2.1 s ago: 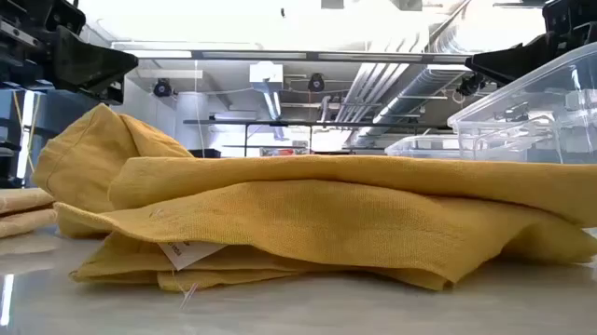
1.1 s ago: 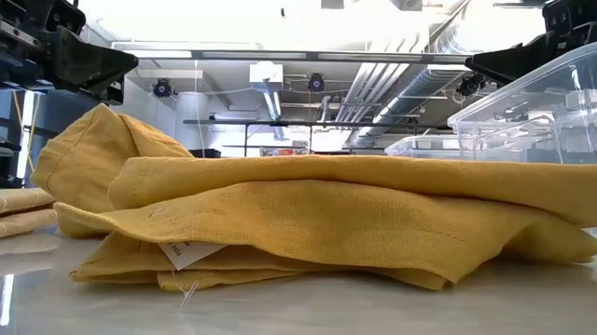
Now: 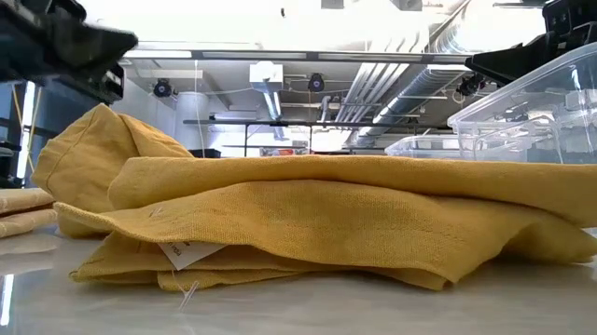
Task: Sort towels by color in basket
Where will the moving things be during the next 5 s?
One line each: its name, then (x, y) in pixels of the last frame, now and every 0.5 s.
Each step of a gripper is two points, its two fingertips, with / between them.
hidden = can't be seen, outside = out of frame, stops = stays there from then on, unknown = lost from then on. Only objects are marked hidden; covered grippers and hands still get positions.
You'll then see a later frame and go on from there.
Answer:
crumpled yellow towel: (117, 172) (117, 172) (117, 172) (119, 176) (131, 194) (238, 154) (289, 107) (292, 105) (295, 104) (297, 103) (300, 110)
folded yellow towel with tag: (331, 220) (331, 220) (331, 220) (331, 220) (331, 220) (359, 221) stops
robot's left gripper: (136, 43)/(136, 43) outside outside (172, 77)/(152, 58) (143, 220)/(126, 225) (213, 151)/(213, 151) (257, 101)/(257, 101) (264, 92)/(264, 92) (267, 95)/(267, 95) stops
robot's right gripper: (471, 62)/(464, 64) (471, 65)/(464, 68) (471, 82)/(464, 83) (472, 90)/(464, 90) (472, 89)/(464, 90) (472, 89)/(464, 90) (473, 81)/(465, 84) outside outside (310, 14)/(306, 28) (281, 103)/(282, 107)

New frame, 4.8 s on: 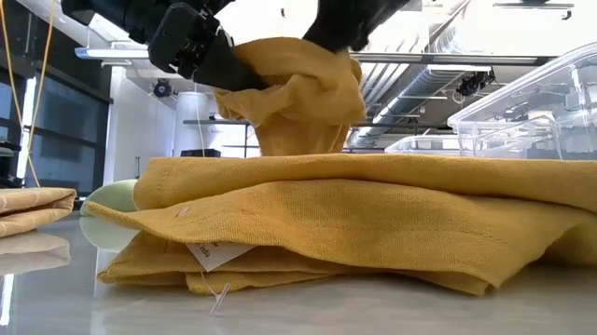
crumpled yellow towel: (297, 104) (306, 119) (354, 33) (434, 2) (478, 45) (522, 87) (538, 110) (535, 120) (536, 132) (543, 147) (546, 154)
robot's left gripper: (267, 95)/(267, 95) (259, 107)/(259, 108) (228, 133)/(229, 136) (227, 134)/(228, 138) (225, 133)/(225, 137) (231, 129)/(231, 133) (239, 121)/(240, 125) (241, 120)/(242, 123) (243, 118)/(244, 121) (244, 117)/(245, 120) (252, 109)/(254, 111)
robot's right gripper: (288, 69)/(286, 79) (296, 96)/(297, 96) outside outside outside (585, 68)/(583, 70) outside (583, 51)/(583, 62) (557, 140)/(564, 139) (538, 86)/(545, 88) outside/(370, 9)

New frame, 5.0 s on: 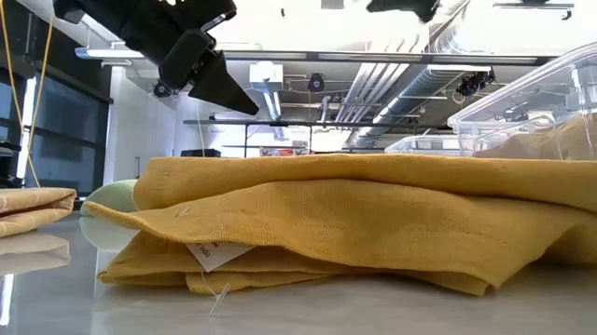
pale green towel: hidden hidden (362, 166) (390, 130) (430, 82) (446, 103) (453, 117) hidden (459, 166) stops
robot's right gripper: (366, 1)/(365, 18) (343, 178)/(345, 177) (350, 205)/(350, 204) (368, 43)/(368, 43) (433, 27)/(434, 27) (462, 59)/(462, 58) (441, 91)/(443, 90) (445, 93)/(451, 89) (355, 78)/(359, 80) (328, 167)/(336, 166) (340, 200)/(341, 199)

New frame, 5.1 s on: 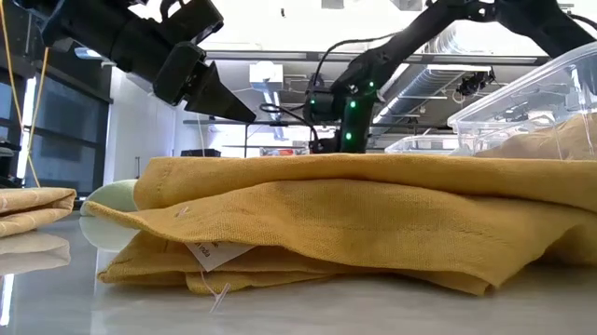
lime green towel: hidden (399, 73) (426, 87) (445, 127) (448, 154) (448, 158) (450, 163) (451, 169) stops
robot's left gripper: (249, 117)/(251, 119) (250, 118)/(252, 119) (252, 116)/(253, 117) (253, 114)/(254, 115) (253, 115)/(254, 116) (252, 115)/(254, 116) (253, 115)/(254, 115) (250, 118)/(251, 120) (187, 117)/(191, 120) (151, 114)/(155, 118) (139, 152)/(149, 156)
robot's right gripper: (342, 198)/(343, 198) (357, 91)/(357, 91) (439, 63)/(439, 63) (443, 121)/(443, 120) (440, 145)/(441, 143) (444, 133)/(448, 133) (472, 156)/(473, 153) (422, 129)/(425, 128) (383, 55)/(385, 61) (379, 43)/(378, 48) (330, 20)/(330, 29)

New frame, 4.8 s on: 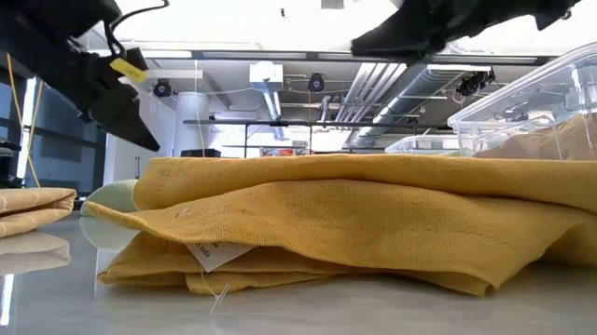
pale green towel: (140, 199) (140, 199) (138, 203) (151, 173) (213, 139) (275, 106) (361, 84) (434, 104) (437, 146) (441, 161) (444, 162)
robot's left gripper: (147, 141)/(154, 146) (131, 173)/(141, 177) (122, 204)/(122, 204) (165, 135)/(165, 135) (157, 91)/(157, 91) (156, 97)/(151, 93) (165, 112)/(157, 105) (177, 104)/(172, 99) (181, 105)/(176, 100) (186, 103)/(184, 98) (186, 103)/(184, 98)
robot's right gripper: (352, 43)/(351, 49) (303, 33)/(306, 41) (280, 137)/(286, 135) (228, 71)/(236, 76) (181, 122)/(189, 111) (206, 148)/(207, 148) (384, 29)/(384, 28) (440, 94)/(439, 94) (437, 159)/(437, 159) (452, 175)/(453, 174) (450, 135)/(457, 134)

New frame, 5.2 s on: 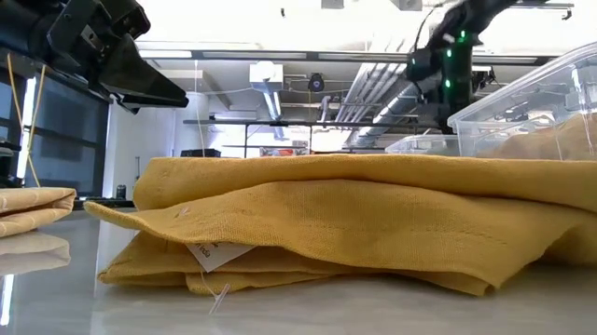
pale green towel: (445, 163) (448, 162) (461, 156) stops
pink towel: hidden hidden hidden hidden hidden hidden hidden (434, 61) (489, 54) (541, 91) (560, 151)
robot's left gripper: (186, 103)/(184, 98) (186, 103)/(184, 98) (186, 103)/(184, 98) (189, 97)/(188, 93) (190, 95)/(188, 91) (182, 109)/(180, 105) (182, 113)/(180, 110) (184, 111)/(182, 108) (184, 110)/(183, 107) (184, 110)/(183, 106) (189, 100)/(188, 96)
robot's right gripper: (449, 147)/(457, 146) (459, 169)/(465, 167) (424, 104)/(431, 106) (302, 72)/(304, 76) (248, 156)/(263, 157) (262, 216)/(266, 214) (344, 64)/(344, 64) outside outside (573, 22)/(572, 23) outside

